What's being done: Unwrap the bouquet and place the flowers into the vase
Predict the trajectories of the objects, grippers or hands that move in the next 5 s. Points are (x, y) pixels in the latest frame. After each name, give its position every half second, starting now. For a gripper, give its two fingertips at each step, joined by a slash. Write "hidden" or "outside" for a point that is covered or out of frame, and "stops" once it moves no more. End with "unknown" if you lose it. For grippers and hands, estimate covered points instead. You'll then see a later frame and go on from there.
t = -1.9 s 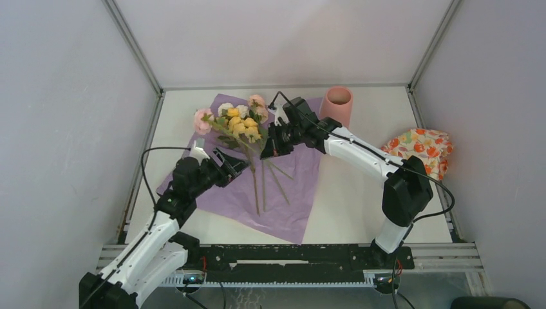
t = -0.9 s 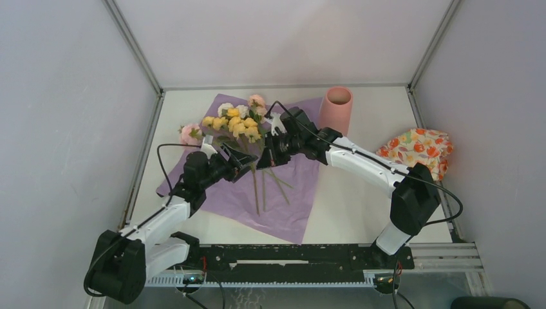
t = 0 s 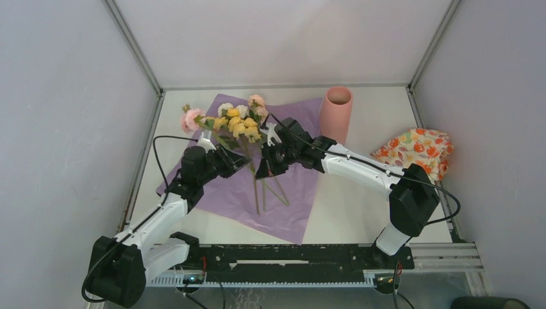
large pink flower stem: (227, 151) (224, 141) (245, 142) (267, 143) (260, 143) (264, 142) (271, 141) (277, 140) (279, 147) (281, 155) (278, 156)
robot's left gripper: (247, 160)/(249, 159) (244, 161)/(244, 161) (251, 159)/(251, 159) (260, 163)/(260, 163) (262, 166)/(262, 166) (273, 174)/(274, 174) (273, 176)/(276, 179) (248, 144)/(257, 143) (263, 135)/(266, 132) (262, 133)/(264, 133) (262, 134)/(263, 135)
robot's right gripper: (257, 177)/(257, 177) (259, 172)/(263, 171) (272, 148)/(277, 148) (263, 144)/(269, 144) (259, 141)/(260, 141) (255, 142)/(257, 143) (260, 141)/(260, 141) (266, 150)/(266, 150) (270, 166)/(270, 166) (275, 164)/(275, 164) (270, 165)/(270, 165)

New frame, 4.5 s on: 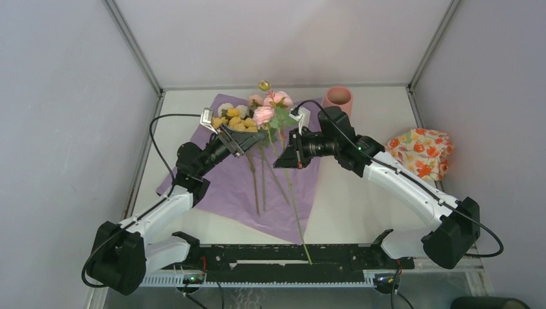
large pink flower stem: (281, 155) (277, 156) (272, 158) (268, 152) (270, 113) (271, 70) (272, 38) (288, 21) (310, 17) (317, 31) (320, 52)
robot's left gripper: (262, 134)/(263, 133) (263, 134)/(263, 135) (270, 136)/(268, 136) (270, 132)/(270, 133) (281, 105)/(281, 106) (290, 57)/(291, 58) (273, 13)/(274, 16) outside outside outside/(334, 10) (330, 33)/(343, 41)
robot's right gripper: (275, 164)/(275, 164) (269, 167)/(269, 167) (261, 173)/(261, 173) (259, 169)/(259, 169) (272, 149)/(277, 144) (315, 134)/(328, 128) (345, 135)/(365, 132) (362, 139)/(383, 138) (362, 135)/(386, 135) (359, 134)/(383, 133) (357, 139)/(381, 137)

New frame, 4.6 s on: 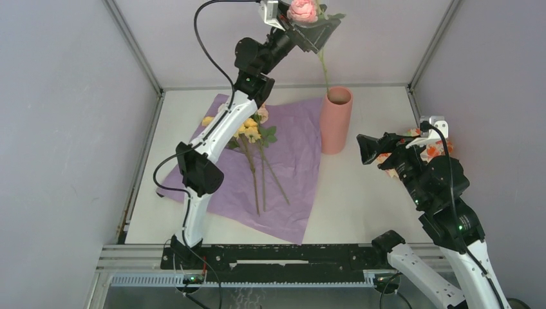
large pink flower stem: (319, 38) (320, 57) (320, 75) (318, 82) stops
robot's left gripper: (326, 6)/(339, 18) (330, 46)/(342, 53) (320, 74)/(333, 78) (291, 82)/(309, 89) (210, 100)/(234, 94) (197, 137)/(220, 129) (193, 145)/(215, 137) (195, 145)/(217, 137) (201, 145)/(223, 138) (217, 145)/(238, 140) (237, 159)/(253, 152)
robot's right gripper: (360, 134)/(384, 133) (357, 140)/(380, 138) (355, 147)/(378, 144) (334, 152)/(354, 147) (277, 181)/(290, 174) (268, 184)/(277, 181) (279, 182)/(284, 180) (279, 180)/(279, 180) (280, 180)/(280, 180) (273, 168)/(273, 168) (271, 167)/(271, 167)

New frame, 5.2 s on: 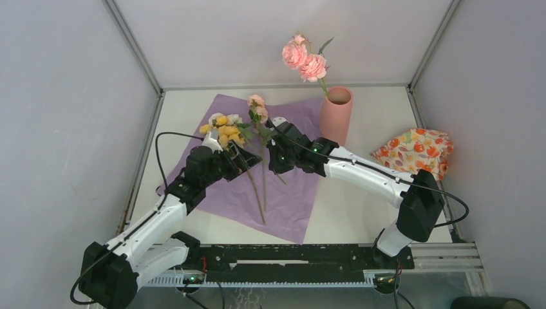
white flower stem: (242, 143) (242, 144) (242, 147) (248, 145) (253, 142) (258, 146) (261, 151) (262, 154) (259, 152) (260, 143) (263, 137)
yellow flower stem: (235, 159) (235, 159) (235, 160) (241, 157) (248, 156) (257, 159) (261, 163) (261, 166) (259, 167) stops
robot's left gripper: (247, 167)/(260, 158) (256, 168)/(267, 157) (264, 161)/(266, 159) (264, 159)/(265, 158) (260, 158)/(261, 157) (260, 163)/(262, 163) (261, 171)/(263, 171) (261, 170)/(262, 171) (261, 171)/(262, 172) (260, 173)/(263, 175) (254, 172)/(259, 173)
robot's right gripper: (271, 167)/(271, 167) (269, 170)/(269, 170) (270, 176)/(270, 176) (269, 177)/(270, 177) (273, 164)/(283, 160) (270, 155)/(280, 153) (262, 143)/(270, 143) (261, 141)/(267, 142) (259, 137)/(261, 138) (257, 139)/(257, 139) (258, 143)/(258, 143)

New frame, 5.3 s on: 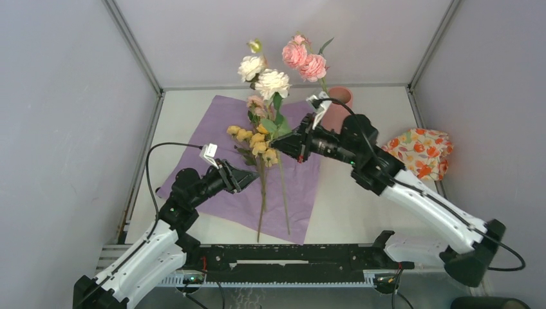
white flower stem: (273, 122) (343, 75) (403, 42) (396, 22) (364, 44) (349, 63) (346, 75) (343, 68) (346, 63) stops
robot's left gripper: (253, 172)/(258, 173) (253, 173)/(258, 174) (253, 172)/(258, 173) (254, 173)/(259, 173) (253, 172)/(259, 172) (253, 182)/(259, 180) (253, 182)/(259, 180) (252, 185)/(259, 183) (259, 177)/(265, 175) (262, 178)/(263, 178) (257, 166)/(257, 166)
robot's right gripper: (271, 142)/(271, 142) (326, 98)/(326, 98) (382, 53)/(382, 53) (384, 27)/(384, 27) (357, 44)/(357, 44) (341, 74)/(341, 74) (333, 90)/(338, 90) (328, 97)/(339, 97) (327, 103)/(340, 103) (308, 122)/(320, 121) (276, 152)/(287, 148)

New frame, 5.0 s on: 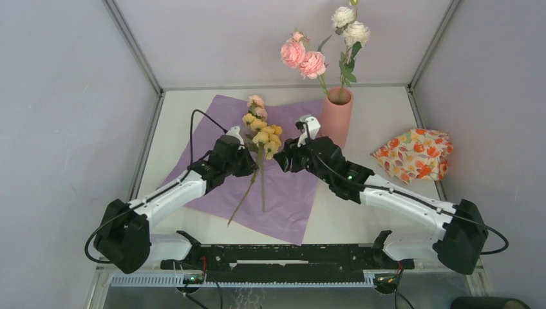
yellow flower stem: (257, 158) (255, 164) (255, 169) (254, 172) (253, 172) (253, 172) (253, 159) (251, 159) (252, 157) (257, 154) (251, 155)
robot's left gripper: (256, 167)/(257, 167) (257, 172)/(257, 172) (258, 174)/(259, 174) (262, 173)/(262, 173) (262, 174)/(263, 174) (259, 180)/(265, 179) (268, 193)/(274, 192) (275, 196)/(280, 195) (279, 196)/(280, 196) (271, 196)/(272, 196) (267, 195)/(269, 195)
robot's right gripper: (274, 156)/(284, 151) (263, 167)/(271, 166) (259, 168)/(266, 169) (253, 164)/(258, 166) (253, 169)/(253, 169) (255, 168)/(255, 168) (255, 156)/(255, 156) (254, 158)/(254, 158) (256, 157)/(256, 157) (260, 156)/(260, 156) (254, 167)/(256, 167)

